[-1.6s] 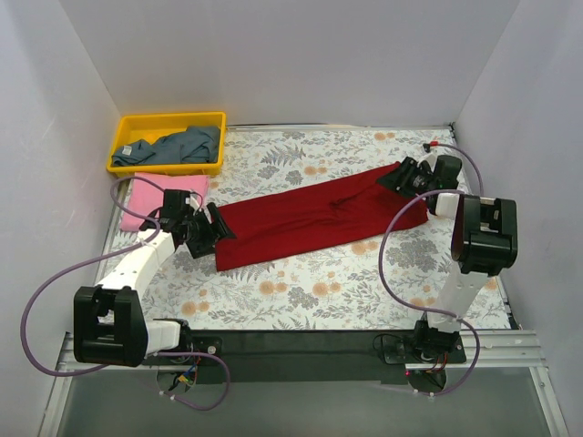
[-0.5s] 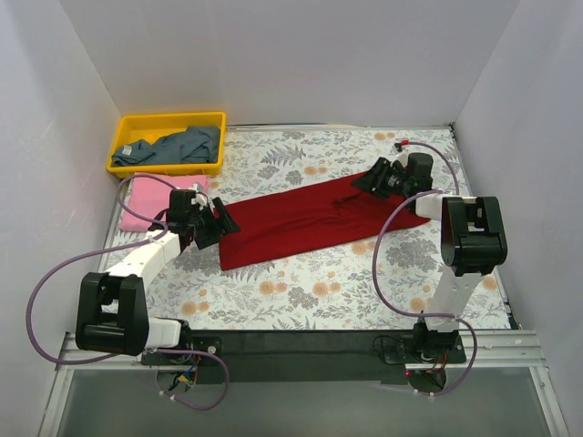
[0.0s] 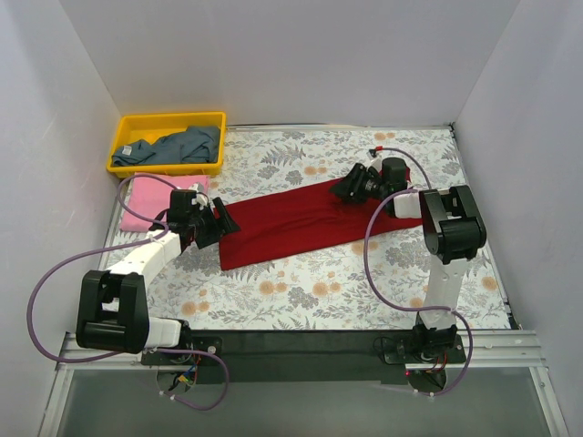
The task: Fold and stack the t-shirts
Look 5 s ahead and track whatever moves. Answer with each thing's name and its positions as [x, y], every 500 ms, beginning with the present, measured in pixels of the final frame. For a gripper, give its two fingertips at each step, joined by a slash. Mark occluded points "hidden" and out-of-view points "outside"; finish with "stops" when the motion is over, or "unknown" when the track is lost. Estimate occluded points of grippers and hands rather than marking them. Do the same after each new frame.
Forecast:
robot's left gripper: [223, 238]/[239, 229] [224, 236]/[240, 227] [230, 209]/[246, 200] [232, 226]/[246, 217] [244, 246]/[259, 237] [224, 245]/[242, 235] [219, 244]/[235, 235] [220, 244]/[237, 236] [221, 245]/[238, 237] [221, 246]/[238, 239] [220, 254]/[236, 247]
robot's right gripper: [329, 189]/[335, 193] [329, 195]/[334, 199] [368, 194]/[377, 197] [387, 206]/[395, 210] [390, 169]/[399, 172] [368, 177]/[379, 176] [281, 247]/[287, 240] [262, 288]/[268, 277] [264, 299]/[268, 289] [268, 291]/[268, 291] [268, 291]/[268, 291]

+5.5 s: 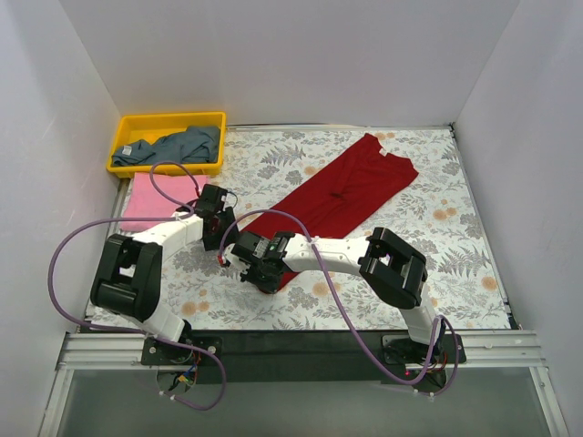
red t-shirt: [321, 211] [315, 218] [318, 214] [328, 203] [332, 201] stops
robot's left gripper: [224, 247]/[236, 243] [225, 251]/[225, 251] [233, 216]/[233, 216] [271, 191]/[271, 191] [286, 188]/[286, 188] [290, 193]/[290, 193] [286, 194]/[300, 186] [277, 187]/[294, 179] [279, 213]/[291, 208] [279, 215]/[291, 210] [279, 207]/[285, 205]
robot's right gripper: [268, 291]/[268, 291] [265, 298]/[265, 298] [265, 276]/[265, 276] [320, 231]/[320, 231] [337, 218]/[337, 218] [341, 220]/[341, 220] [339, 225]/[347, 216] [332, 222]/[344, 210] [341, 221]/[356, 209] [355, 207]/[369, 203] [304, 228]/[307, 226]

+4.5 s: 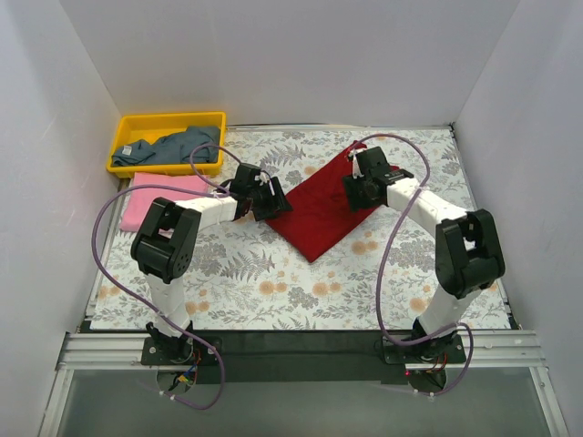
robot's left gripper: [279, 215]/[291, 210] [279, 207]/[285, 205] [280, 212]/[284, 211] [272, 202]/[285, 198] [236, 210]/[257, 204] [219, 224]/[242, 219] [220, 225]/[243, 220] [231, 229]/[253, 224] [242, 224]/[264, 218] [257, 223]/[274, 216] [268, 216]/[275, 213]
robot's right gripper: [351, 207]/[365, 203] [302, 230]/[304, 229] [309, 267]/[310, 268] [300, 235]/[301, 235] [290, 235]/[290, 235] [283, 232]/[284, 232] [285, 239]/[286, 239] [337, 218]/[337, 218] [339, 221]/[345, 221] [309, 257]/[324, 245] [302, 268]/[316, 252]

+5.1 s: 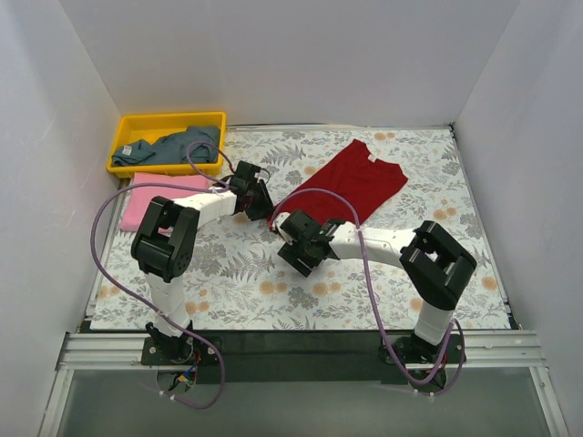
red t-shirt: [335, 200] [311, 213] [286, 227] [274, 239] [279, 236] [282, 234] [285, 232] stops
robot's left gripper: [269, 216]/[275, 213] [273, 216]/[273, 216] [219, 224]/[220, 224] [223, 206]/[224, 206] [258, 186]/[259, 186] [271, 184]/[271, 184] [273, 193]/[274, 192] [260, 193]/[277, 183] [269, 195]/[287, 191] [260, 224]/[270, 219] [265, 228]/[278, 216]
robot's right gripper: [304, 267]/[316, 251] [314, 257]/[314, 256] [254, 273]/[254, 273] [259, 261]/[259, 261] [287, 245]/[287, 245] [309, 237]/[309, 237] [320, 237]/[320, 237] [330, 223]/[337, 217] [320, 220]/[327, 215] [321, 230]/[326, 229] [323, 198]/[329, 196]

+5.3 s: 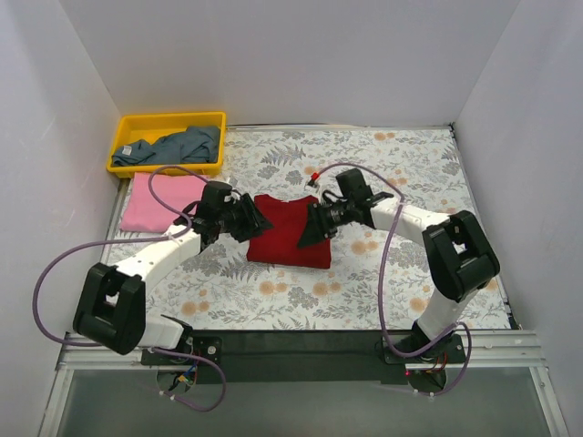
red t-shirt: [290, 232] [290, 232] [290, 232] [290, 232] [292, 232] [301, 231] [309, 232] [316, 233] stops
robot's left gripper: [265, 232]/[272, 227] [251, 259]/[251, 259] [248, 207]/[257, 199] [256, 213]/[258, 211] [247, 214]/[262, 207] [260, 235]/[262, 234] [279, 237]/[285, 234] [221, 235]/[242, 217] [216, 242]/[238, 225] [230, 241]/[250, 223] [269, 243]/[289, 225]
robot's right gripper: [297, 245]/[301, 244] [301, 262]/[304, 264] [309, 196]/[312, 196] [313, 207]/[317, 209] [312, 196]/[323, 194] [319, 235]/[332, 229] [305, 239]/[319, 230] [272, 265]/[285, 251] [280, 268]/[284, 261] [285, 257]/[285, 257] [290, 242]/[290, 242]

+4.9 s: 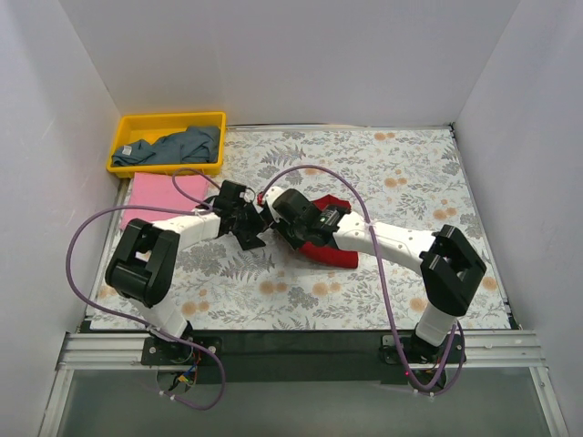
red t-shirt: [316, 231] [315, 231] [286, 216] [240, 194] [207, 190] [187, 189] [177, 194] [171, 196] [164, 195] stops
robot's left gripper: [266, 243]/[285, 226] [284, 240]/[297, 227] [277, 227]/[278, 226] [224, 179]/[225, 179] [189, 170]/[190, 170] [161, 170]/[162, 170] [143, 192]/[144, 192] [138, 193]/[139, 193] [106, 193]/[130, 188] [125, 166]/[150, 149] [164, 168]/[193, 160]
robot's right gripper: [288, 238]/[288, 238] [285, 243]/[285, 243] [275, 254]/[291, 238] [300, 251]/[325, 232] [316, 254]/[342, 235] [316, 250]/[341, 230] [319, 251]/[344, 230] [322, 252]/[346, 231] [323, 253]/[347, 232] [350, 221]/[382, 212] [405, 189]/[444, 191]

